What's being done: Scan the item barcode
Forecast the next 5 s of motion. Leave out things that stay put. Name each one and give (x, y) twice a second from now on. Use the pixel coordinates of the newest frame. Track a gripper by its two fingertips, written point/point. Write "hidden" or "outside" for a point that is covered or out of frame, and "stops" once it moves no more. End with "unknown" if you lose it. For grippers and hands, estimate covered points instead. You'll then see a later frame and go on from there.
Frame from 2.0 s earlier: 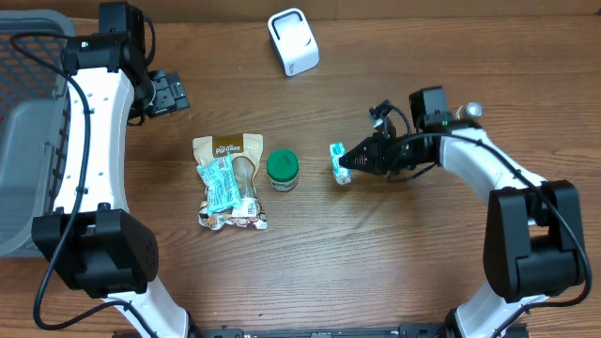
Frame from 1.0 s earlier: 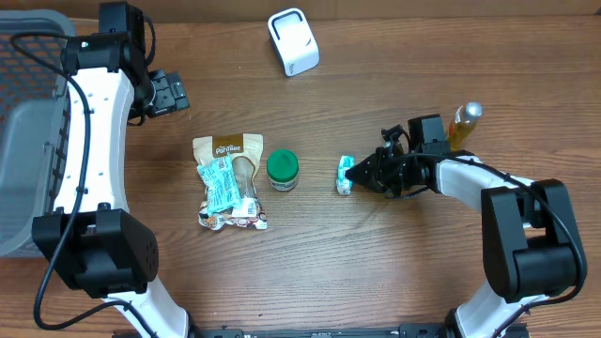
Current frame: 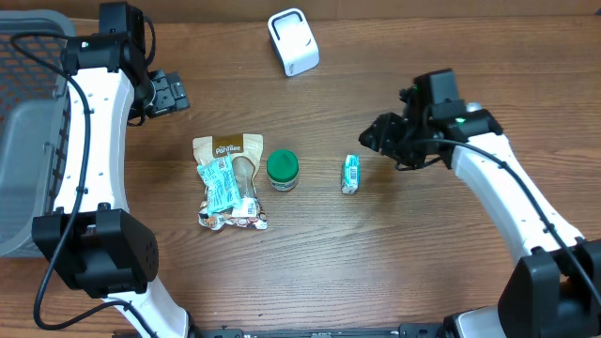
small teal tissue pack: (350, 174) (350, 174) (351, 174) (352, 174) (353, 174) (351, 177) (349, 179) (339, 185) stops
robot's right gripper: (361, 141)/(380, 148) (329, 172)/(373, 171) (329, 181)/(371, 180) (350, 182)/(355, 182) (344, 172)/(355, 171) (371, 173)/(378, 172) (343, 178)/(350, 178) (327, 181)/(349, 179) (300, 128)/(343, 124) (257, 144)/(303, 135) (265, 149)/(300, 153)

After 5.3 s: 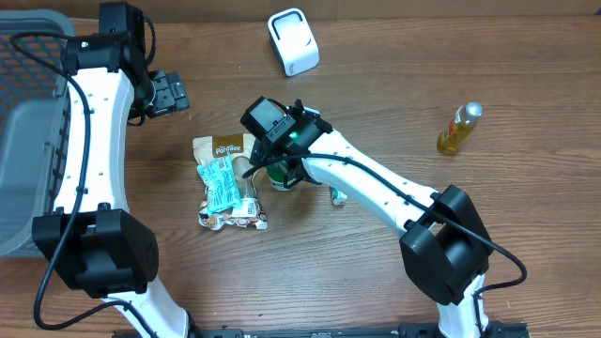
robot's right gripper: (266, 157)/(309, 169) (260, 156)/(299, 178) (264, 149)/(300, 175) (274, 161)/(302, 181) (280, 174)/(308, 180) (271, 181)/(312, 165) (275, 178)/(308, 176) (280, 179)/(306, 176) (277, 186)/(317, 167) (276, 164)/(321, 160) (277, 179)/(310, 175)

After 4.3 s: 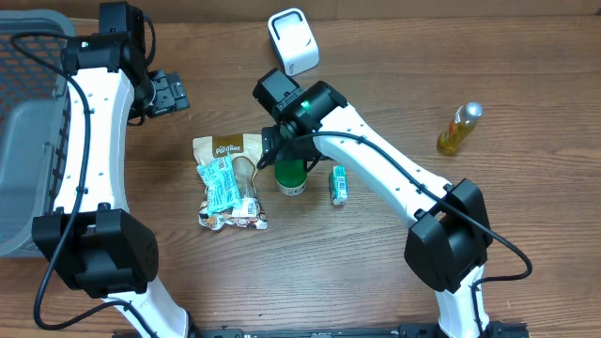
robot's right gripper: (277, 157)/(322, 152) (268, 177)/(307, 173) (288, 182)/(318, 178) (285, 167)/(327, 163) (284, 167)/(326, 164) (286, 172)/(328, 168) (281, 179)/(321, 172) (273, 186)/(311, 177) (272, 179)/(313, 170) (280, 184)/(314, 176) (278, 178)/(310, 172)

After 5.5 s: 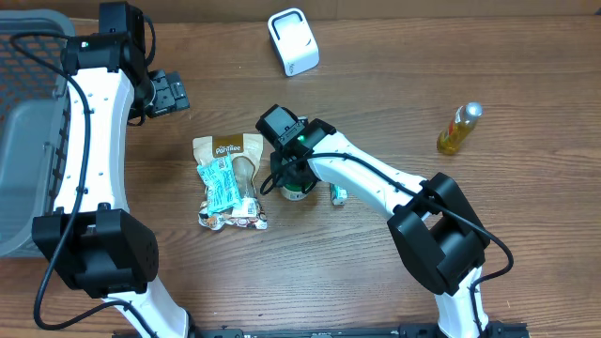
jar with green lid: (295, 178) hidden hidden hidden hidden hidden hidden (281, 8) (334, 63) (387, 119) (403, 137)
robot's right gripper: (282, 178)/(308, 173) (274, 25)/(305, 17) outside outside outside (277, 6)/outside (278, 11)/(301, 1) (277, 9)/outside (341, 25)/(370, 21) (385, 118)/(412, 117) (390, 136)/(416, 135)

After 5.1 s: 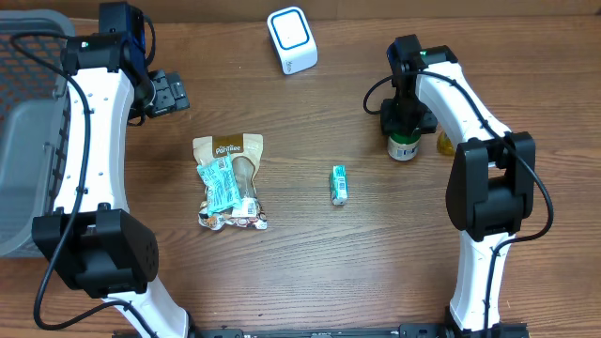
small teal tissue pack: (339, 185) (339, 185) (339, 185) (339, 185) (339, 185) (336, 186) (320, 186) stops
robot's right gripper: (390, 135)/(416, 133) (390, 124)/(431, 120) (357, 104)/(402, 102) (357, 163)/(368, 162) (363, 187)/(363, 187) (339, 197)/(340, 197) (326, 192)/(332, 192) (305, 181)/(337, 181) (309, 188)/(348, 186) (315, 168)/(350, 167) (316, 164)/(346, 163)

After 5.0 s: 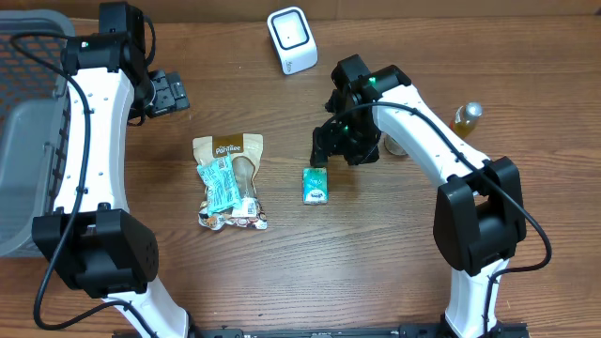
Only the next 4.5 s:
small teal tissue pack: (316, 186) (316, 186) (316, 187) (316, 188) (321, 171) (330, 151) (334, 146) (328, 119) (320, 85) hidden
robot's right gripper: (316, 164)/(346, 163) (325, 179)/(340, 180) (319, 185)/(329, 186) (320, 188)/(329, 189) (325, 179)/(325, 179) (340, 151)/(340, 151) (342, 146)/(342, 146) (340, 138)/(340, 138) (329, 79)/(329, 79) outside

